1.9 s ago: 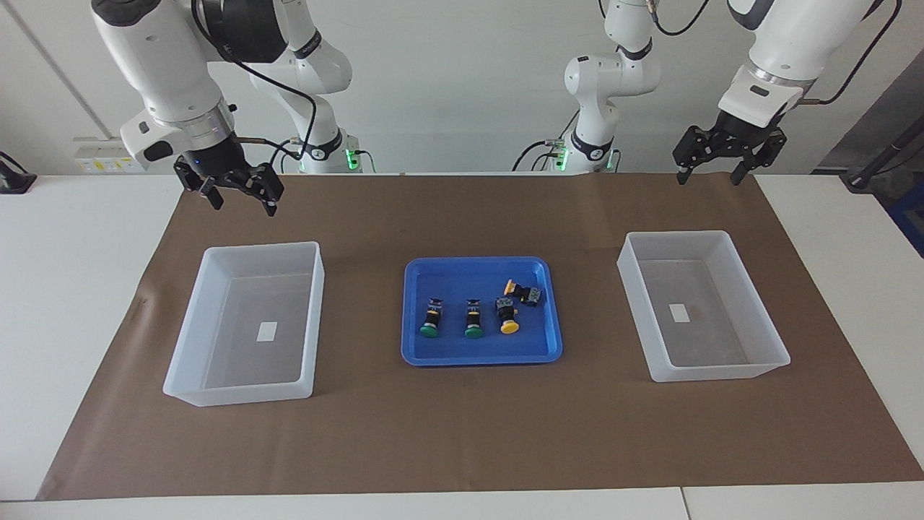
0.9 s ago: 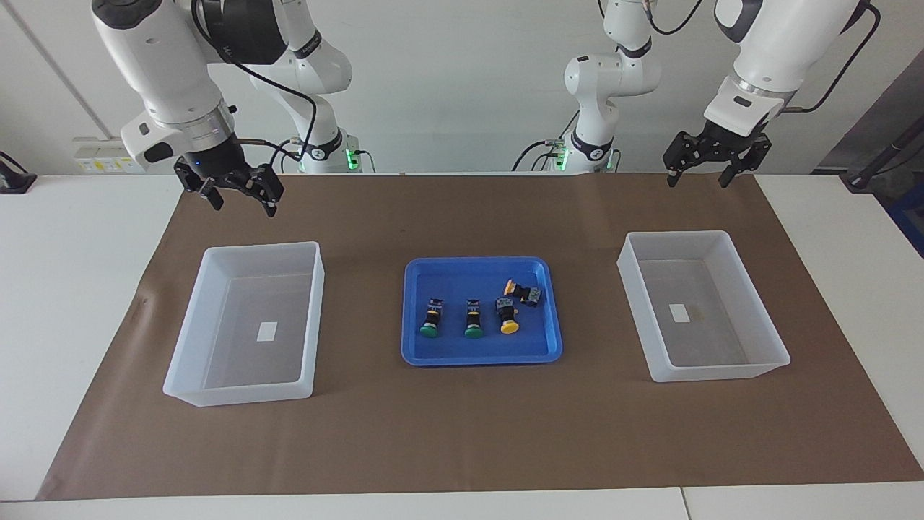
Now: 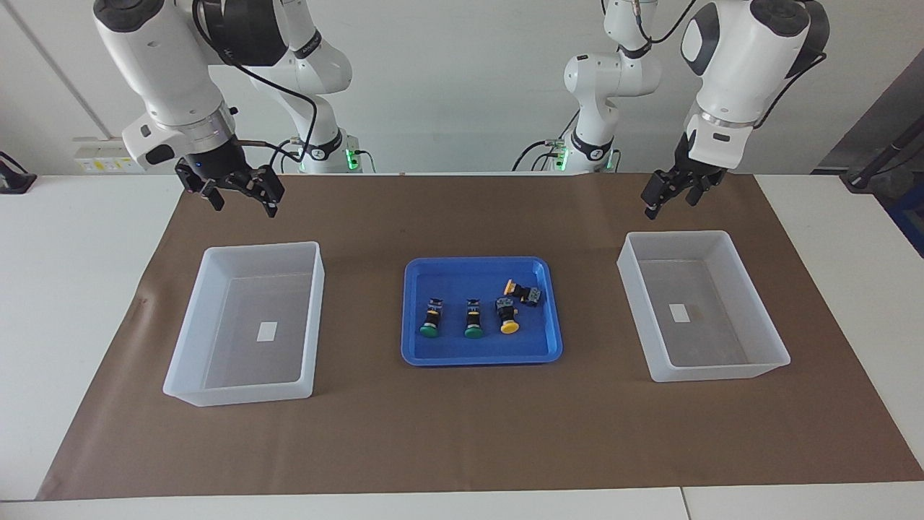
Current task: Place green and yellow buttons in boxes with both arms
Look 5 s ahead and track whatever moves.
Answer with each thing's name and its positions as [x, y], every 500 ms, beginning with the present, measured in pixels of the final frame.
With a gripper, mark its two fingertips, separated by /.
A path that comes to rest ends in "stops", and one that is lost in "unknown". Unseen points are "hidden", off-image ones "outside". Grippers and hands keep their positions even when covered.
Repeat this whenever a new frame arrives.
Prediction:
green push button: [432, 319] [432, 319] [432, 319] [432, 319] [432, 319] [432, 319] [432, 319] [432, 319] [432, 319] [435, 320] [378, 321]
yellow push button: [523, 293] [523, 293] [523, 293] [523, 293] [523, 293] [523, 293] [524, 292] [566, 262] [645, 258] [683, 279] [676, 284]
robot's left gripper: [654, 214]/[692, 202] [608, 271]/[626, 243] [568, 297]/[568, 263] [527, 307]/[526, 274] [528, 314]/[525, 281] [524, 317]/[522, 284] [522, 307]/[524, 292] [556, 274]/[562, 260] [641, 269]/[652, 257] [686, 289]/[702, 284] [667, 288]/[684, 286]
robot's right gripper: [221, 206]/[271, 213] [222, 206]/[271, 213] [222, 207]/[271, 213] [222, 207]/[271, 213] [250, 226]/[298, 231] [315, 259]/[362, 263] [380, 292]/[423, 296] [401, 303]/[443, 305] [425, 321]/[453, 321] [431, 324]/[444, 324] [385, 322]/[400, 324]

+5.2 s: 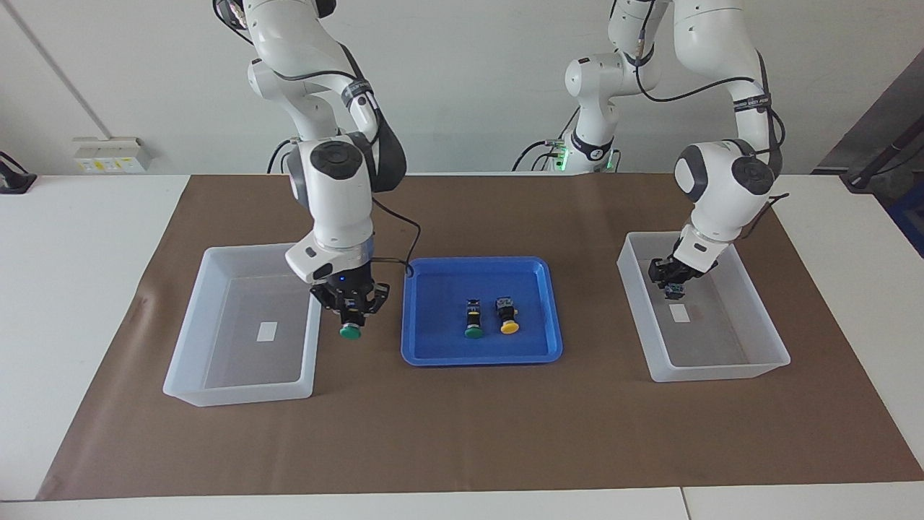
green push button: [351, 321] [261, 334] [245, 353] [237, 366] stops
yellow push button: [507, 315] [507, 315] [507, 315] [507, 315] [507, 315] [507, 315] [507, 315] [512, 316] [572, 306] [662, 294] [715, 295]
robot's left gripper: [662, 287]/[678, 286] [658, 289]/[687, 287] [679, 292]/[719, 289] [629, 288]/[671, 286] [530, 302]/[570, 302] [497, 313]/[535, 313] [493, 314]/[526, 315] [499, 317]/[517, 317] [552, 311]/[571, 309] [649, 292]/[667, 288] [708, 292]/[726, 291]
robot's right gripper: [348, 321]/[363, 323] [254, 334]/[270, 335] [239, 361]/[255, 362] [230, 370]/[246, 371] [227, 366]/[263, 366] [254, 321]/[303, 321] [304, 313]/[351, 312] [351, 310]/[395, 310] [370, 312]/[413, 313] [416, 310]/[458, 309] [453, 318]/[493, 314]

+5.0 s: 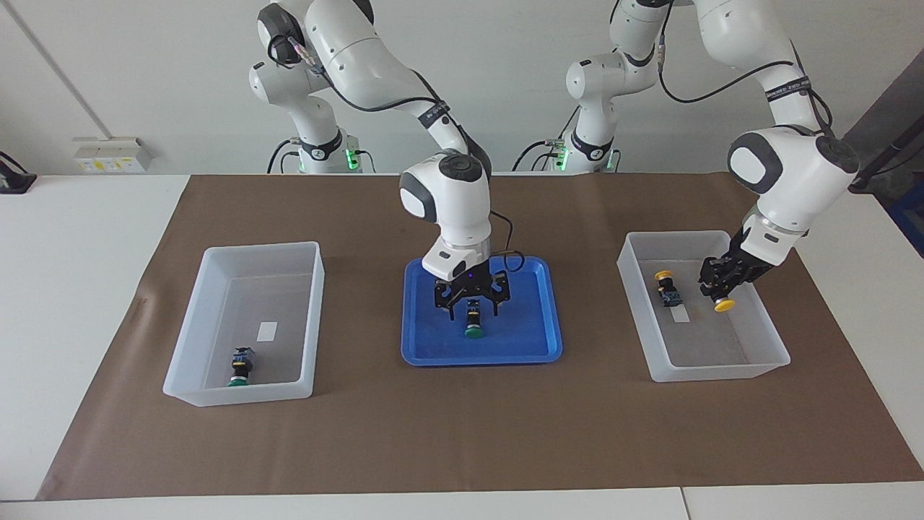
green push button: [474, 319] [474, 319] [472, 319] [436, 321] [351, 326] [279, 336] [263, 352] [263, 365] stops
yellow push button: [719, 295] [698, 292] stops
robot's left gripper: [708, 293]/[726, 292] [688, 291]/[705, 290] [689, 291]/[711, 290] [688, 289]/[726, 288] [696, 263]/[739, 265] [664, 228]/[711, 231] [678, 186]/[728, 190] [682, 184]/[731, 186] [683, 174]/[732, 175] stops
robot's right gripper: [453, 318]/[493, 314] [458, 324]/[492, 319] [467, 326]/[481, 323] [437, 329]/[452, 329] [343, 329]/[360, 330] [259, 336]/[277, 335] [259, 357]/[275, 356] [255, 368]/[271, 367] [241, 366]/[281, 365] [230, 337]/[278, 339] [221, 261]/[271, 264]

